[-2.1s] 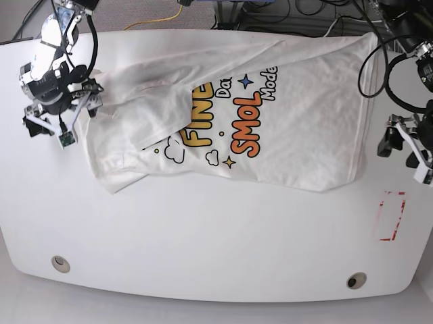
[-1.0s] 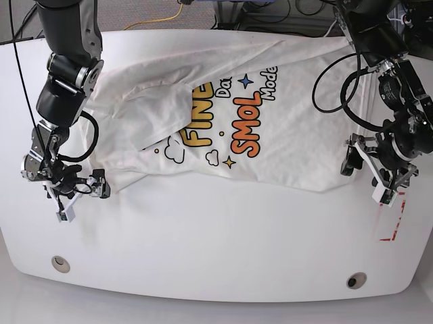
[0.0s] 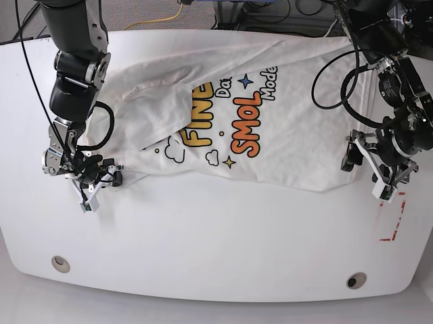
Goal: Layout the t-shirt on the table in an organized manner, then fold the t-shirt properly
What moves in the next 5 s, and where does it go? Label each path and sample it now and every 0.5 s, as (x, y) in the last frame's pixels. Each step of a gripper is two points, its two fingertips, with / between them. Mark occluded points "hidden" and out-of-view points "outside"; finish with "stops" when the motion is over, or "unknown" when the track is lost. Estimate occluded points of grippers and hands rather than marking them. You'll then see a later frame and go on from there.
white printed t-shirt: (235, 115) (234, 115) (221, 133) (219, 135) (210, 140) (215, 135) (220, 131) stops
robot's left gripper: (370, 183)/(344, 173) (370, 183)/(344, 173) (369, 179)/(342, 169) (368, 177)/(341, 167) (354, 170)/(328, 158) (349, 172)/(323, 160) (350, 172)/(324, 160) (351, 194)/(326, 191) (340, 201)/(319, 206) (324, 199)/(305, 207) (304, 202)/(291, 206)
robot's right gripper: (119, 184)/(110, 185) (112, 189)/(110, 189) (91, 223)/(88, 224) (96, 213)/(94, 214) (76, 233)/(73, 233) (86, 174)/(83, 175) (107, 131)/(89, 139) (108, 131)/(87, 139) (110, 131)/(89, 140) (110, 133)/(89, 141) (113, 136)/(92, 144)

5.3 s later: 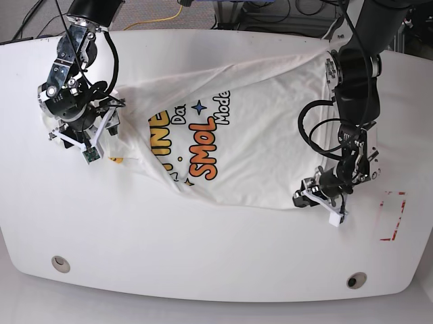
white printed t-shirt: (222, 129) (222, 129) (222, 129) (222, 129) (222, 130) (212, 127) (209, 129) stops
robot's left gripper: (304, 206)/(299, 207) (307, 215)/(299, 216) (303, 216)/(297, 217) (300, 217)/(299, 217) (303, 228)/(302, 228) (312, 254)/(311, 254) (338, 237)/(327, 234) (321, 221)/(304, 224) (299, 205)/(283, 210) (291, 202)/(277, 205) (285, 199)/(283, 199)
robot's right gripper: (113, 136)/(92, 144) (114, 138)/(93, 146) (128, 128)/(107, 137) (126, 124)/(118, 127) (113, 145)/(112, 145) (74, 170)/(72, 170) (67, 187)/(66, 187) (74, 179)/(73, 180) (78, 179)/(77, 179) stops

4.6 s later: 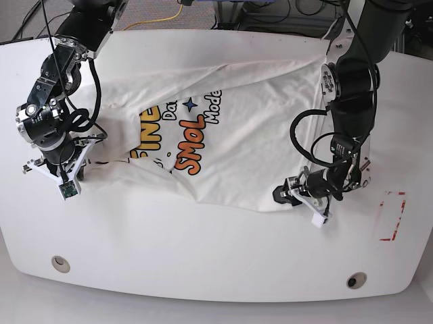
white printed t-shirt: (208, 131) (209, 134) (209, 157) (206, 205) (196, 243) (198, 266) (207, 276) (213, 276) (213, 270) (221, 257) (227, 243)
robot's left gripper: (289, 200)/(279, 203) (285, 199)/(283, 199) (291, 234)/(289, 234) (317, 272)/(315, 272) (354, 308)/(352, 307) outside outside outside outside outside (376, 309)/(374, 308)
robot's right gripper: (78, 179)/(77, 179) (78, 179)/(77, 180) (72, 200)/(71, 201) (44, 248)/(43, 249) (15, 273)/(14, 273) outside outside outside outside (21, 312)/(19, 313) (55, 306)/(54, 306)

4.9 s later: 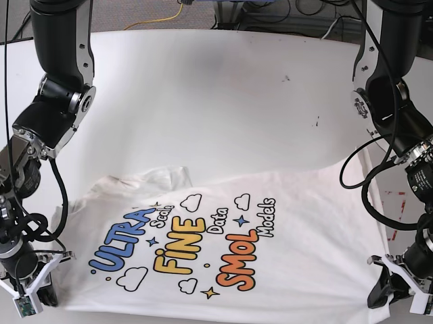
white printed t-shirt: (225, 244) (235, 236) (238, 209) (263, 204) (285, 206) (285, 213) (283, 212) stops
robot's left gripper: (376, 311)/(374, 310) (370, 284)/(368, 284) (370, 245)/(369, 245) (400, 231)/(399, 231) (411, 223)/(410, 223) (421, 245)/(415, 246) outside/(430, 264) outside outside outside outside/(431, 207)
robot's right gripper: (49, 305)/(48, 305) (93, 293)/(92, 294) (144, 274)/(143, 274) (177, 272)/(176, 273) (183, 271)/(182, 271) (184, 286)/(175, 291) (180, 310)/outside (176, 270)/(140, 290) (162, 220)/(124, 231) (172, 196)/(137, 199) (186, 198)/(155, 198)

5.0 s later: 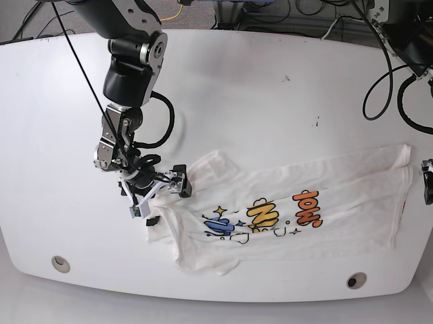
white printed t-shirt: (282, 209) (282, 209) (280, 208) (264, 199) (248, 190) (244, 188) (243, 188) (241, 189) (236, 191) (230, 204) (237, 244)
robot's left gripper: outside/(431, 207) outside/(431, 206) outside/(431, 206) outside/(425, 189) (423, 158)/(403, 165) (394, 146)/(373, 149) (384, 141)/(362, 144) (373, 141)/(361, 143) (362, 142)/(362, 142) (367, 206)/(366, 206) (378, 294)/(377, 293)
robot's right gripper: (186, 198)/(155, 198) (197, 208)/(169, 204) (189, 202)/(176, 201) (165, 186)/(164, 186) (143, 182)/(141, 182) (142, 180)/(140, 180) (138, 184)/(136, 184) (137, 182)/(135, 182) (132, 188)/(130, 188) (110, 216)/(107, 217) (69, 270)/(66, 270)

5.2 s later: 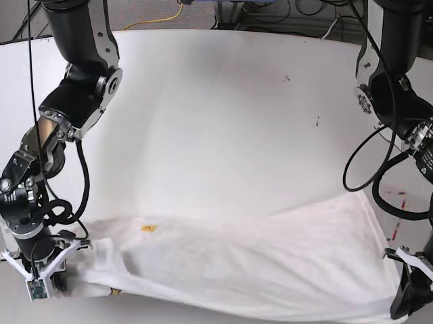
white printed t-shirt: (244, 263) (238, 295) (229, 300) (220, 305) (222, 258) (225, 210) (223, 175) (231, 157) (233, 148) (234, 143) (233, 136)
robot's left gripper: (395, 318)/(394, 318) outside outside outside (389, 313)/(388, 313) (377, 202)/(377, 202) (379, 157)/(378, 157) (381, 130)/(380, 130) (380, 106)/(379, 105) (381, 93)/(381, 93) (382, 97)/(381, 97)
robot's right gripper: (61, 287)/(59, 287) outside outside outside (51, 258)/(49, 258) (81, 173)/(79, 174) (95, 143)/(93, 143) (109, 111)/(107, 112) (111, 97)/(109, 97) (112, 81)/(110, 82) (112, 82)/(110, 83)

